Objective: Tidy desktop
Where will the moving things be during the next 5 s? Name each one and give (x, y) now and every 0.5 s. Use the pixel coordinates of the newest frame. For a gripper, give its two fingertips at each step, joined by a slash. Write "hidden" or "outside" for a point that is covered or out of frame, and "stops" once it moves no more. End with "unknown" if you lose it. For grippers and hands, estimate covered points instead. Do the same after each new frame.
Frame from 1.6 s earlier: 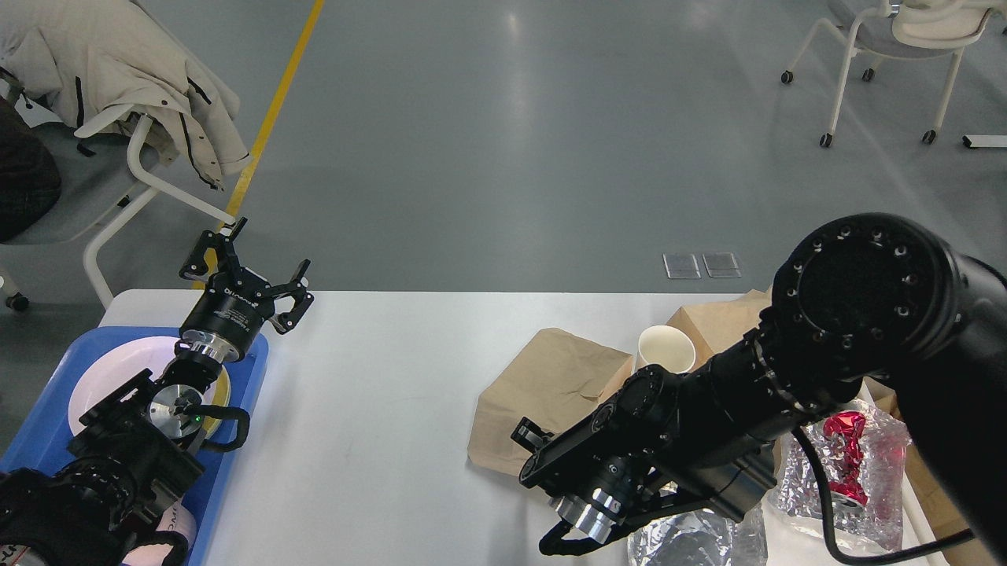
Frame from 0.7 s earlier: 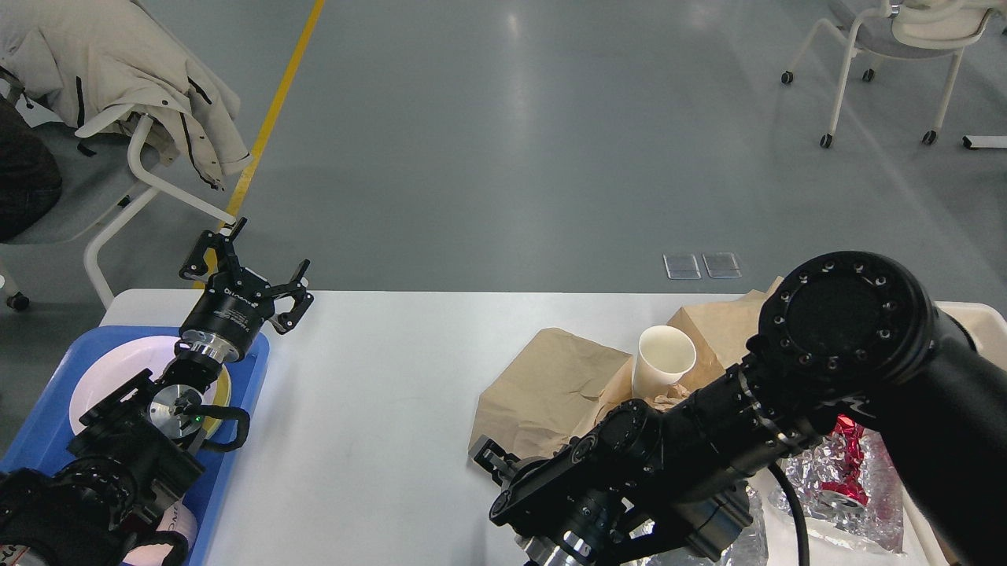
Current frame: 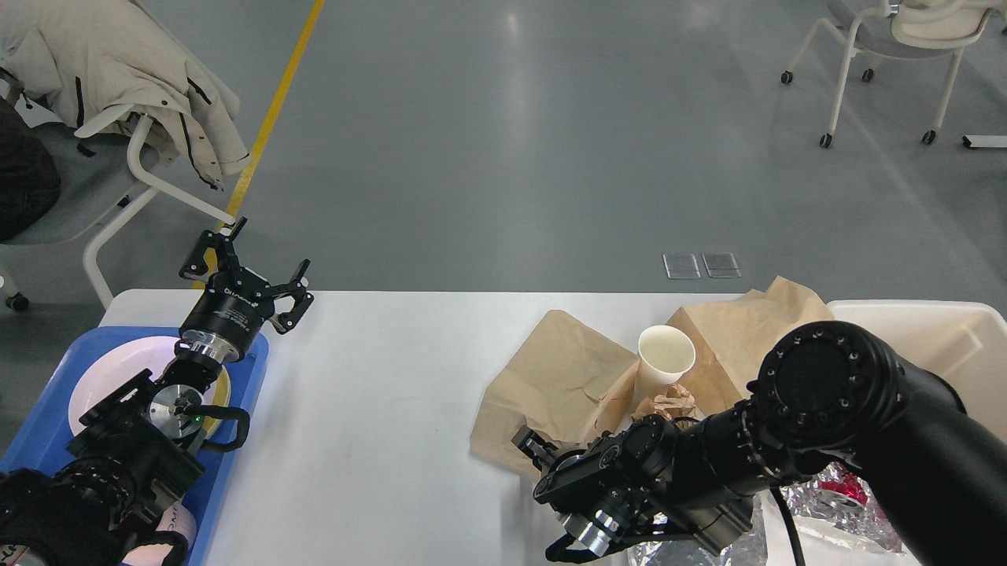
brown paper bag: (554, 393) (564, 369) (571, 351) (573, 344) (573, 344) (573, 344) (573, 344) (573, 344) (570, 352) (637, 247) (835, 171)
robot's right gripper: (530, 448)/(580, 490) (542, 428)/(585, 465) (582, 423)/(582, 423) (613, 415)/(613, 415) (694, 293)/(776, 305) (668, 218)/(740, 245) (585, 323)/(643, 349) (579, 356)/(604, 370) (583, 377)/(583, 377) (645, 270)/(645, 270) (888, 121)/(888, 121)

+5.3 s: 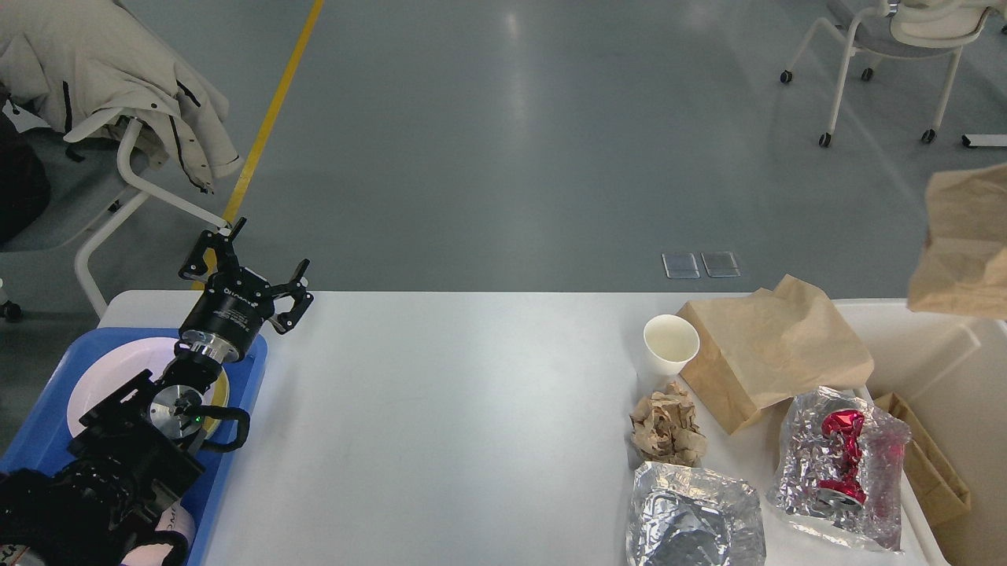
brown paper bag: (991, 241) (978, 409) (947, 491) (939, 495) stops
brown paper bag: (774, 352) (774, 352) (774, 352) (774, 352) (774, 352) (774, 352) (764, 349) (741, 344) (735, 338) (783, 350) (895, 406)
white paper cup: (670, 351) (670, 351) (670, 351) (670, 351) (670, 351) (670, 351) (668, 351) (663, 353) (653, 361) (641, 369) (638, 369)
crinkled foil tray: (842, 469) (842, 469) (842, 469) (842, 469) (842, 469) (842, 469) (844, 467) (850, 457) (852, 446) stops
crushed red can: (845, 457) (845, 457) (845, 457) (845, 457) (845, 457) (845, 457) (845, 456) (844, 446) (841, 434) stops
robot's right gripper: outside outside (972, 372)/outside (866, 219)/(955, 220) (779, 148)/(859, 151) (813, 318)/(881, 336) (788, 353)/(844, 387) (775, 354)/(797, 373) (779, 366)/(779, 366) (835, 233)/(835, 233) outside

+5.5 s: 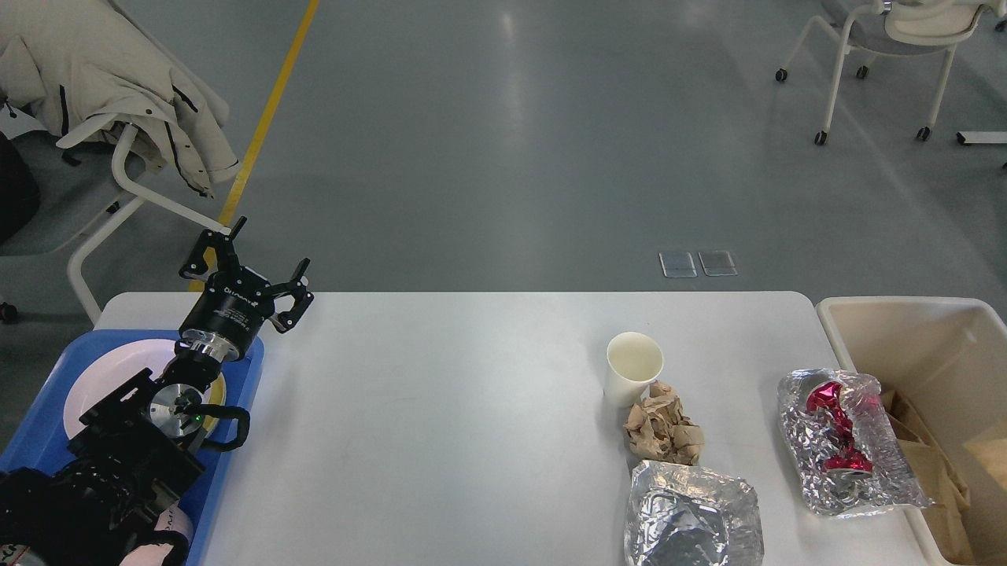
brown paper bag: (1001, 459) (977, 459) (973, 475) stops
crinkled foil tray: (851, 445) (851, 445) (851, 445) (851, 445) (851, 445) (851, 445) (851, 445) (851, 445) (849, 442) (845, 437) (909, 341)
crushed red can: (840, 431) (840, 431) (840, 431) (840, 431) (840, 431) (840, 431) (840, 431) (840, 431) (845, 433) (851, 437) (866, 353)
robot's right gripper: outside (995, 398)/outside (978, 399)/outside (994, 336)/outside outside (882, 242)/(964, 242) (868, 414)/(939, 404) (873, 435)/(940, 428) (881, 449)/(881, 449) (865, 432)/(865, 432) (949, 332)/(949, 332)

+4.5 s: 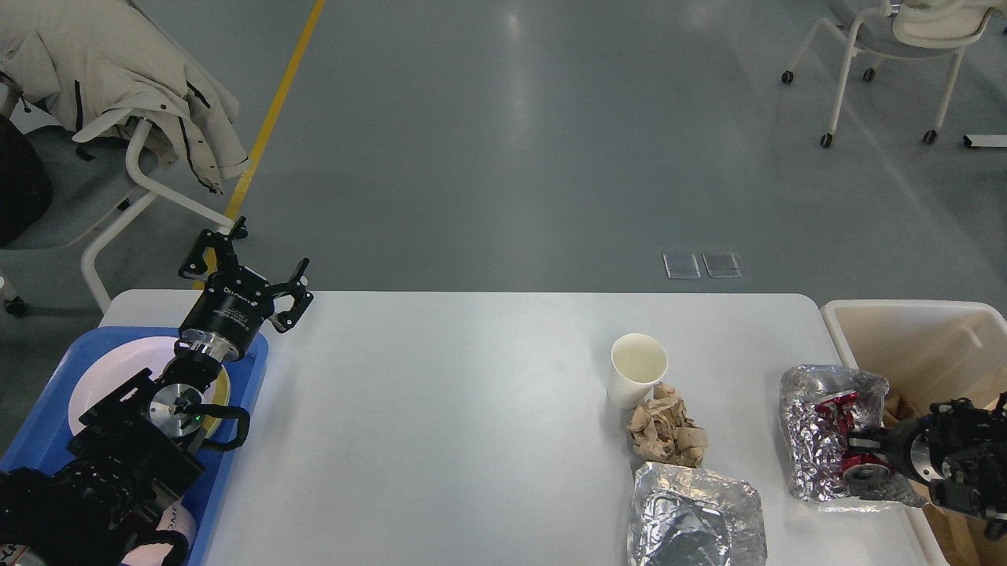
brown paper bag: (972, 476) (972, 476) (972, 476) (970, 483) (963, 503) (943, 494) stops
crinkled foil tray: (845, 437) (914, 331) (976, 225) hidden (957, 470) hidden hidden hidden hidden hidden hidden
crushed red can: (851, 437) (872, 343) (941, 241) hidden (920, 489) hidden hidden hidden hidden hidden hidden
robot's right gripper: (866, 428)/(866, 428) (960, 318)/(960, 318) outside outside (968, 445)/outside (985, 406)/outside outside (728, 281)/(802, 293) (688, 379)/(759, 363) (641, 430)/(700, 415) (649, 438)/(709, 428)

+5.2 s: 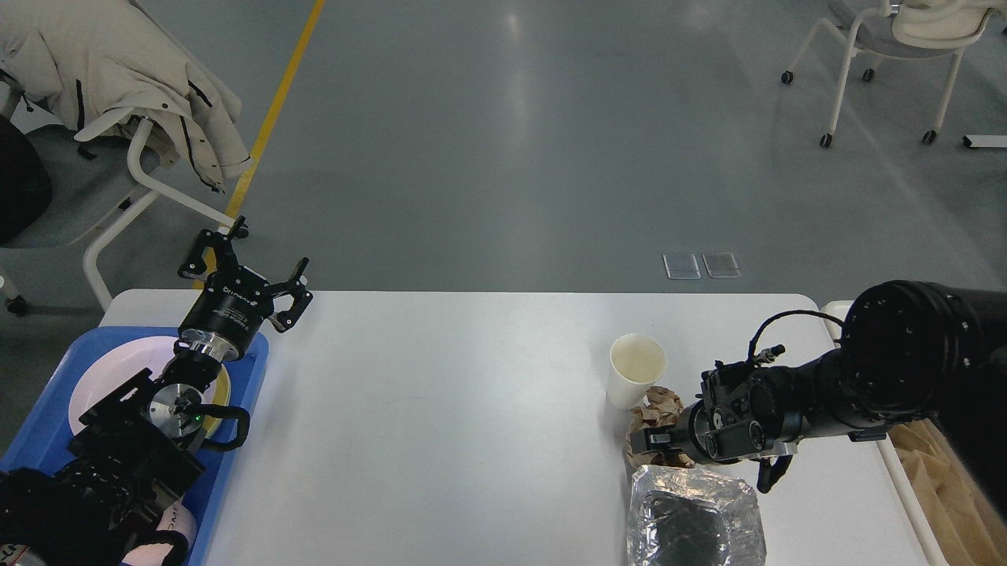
crumpled brown paper ball: (661, 429) (717, 372) (798, 292) (947, 212) (976, 337) (932, 442) hidden hidden hidden hidden hidden
robot's right gripper: (644, 446)/(703, 441) (678, 437)/(678, 437) (808, 289)/(808, 289) (947, 203)/(947, 203) (980, 371)/(980, 371) (943, 429)/outside (938, 328)/outside (827, 257)/(915, 248) (795, 455)/(867, 453) (754, 523)/(821, 527) (748, 528)/(813, 535)

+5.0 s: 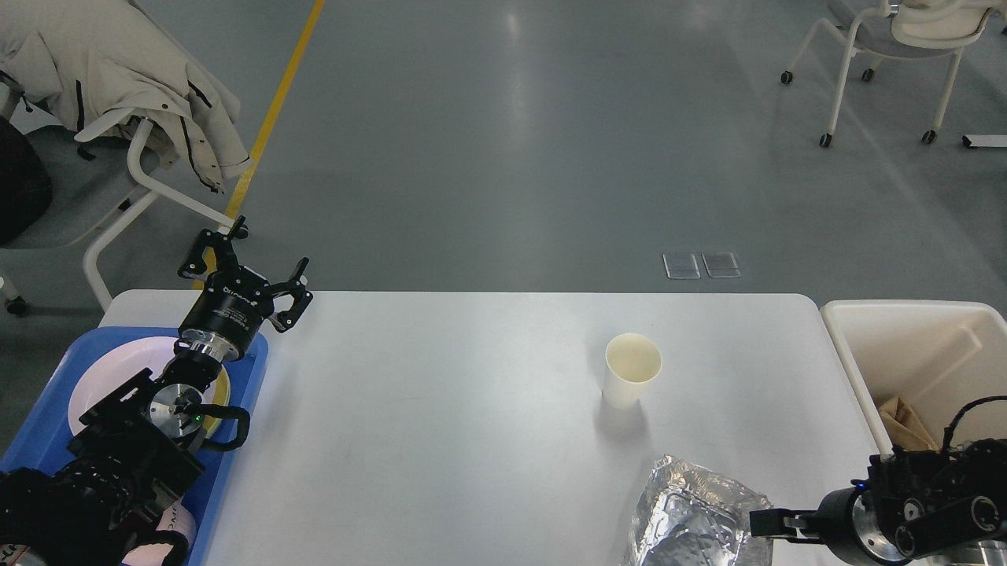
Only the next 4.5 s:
crinkled foil tray: (697, 530) (701, 534) (734, 464) (774, 377) (878, 275) (961, 358) (962, 441) (938, 461) (928, 464) (928, 464)
robot's right gripper: (746, 527)/(811, 534) (766, 546)/(766, 546) (761, 550)/(761, 550) (799, 404)/(799, 404) (929, 215)/(929, 215) outside (997, 406)/outside (974, 344)/outside (722, 288)/(801, 282) (685, 258)/(755, 252)

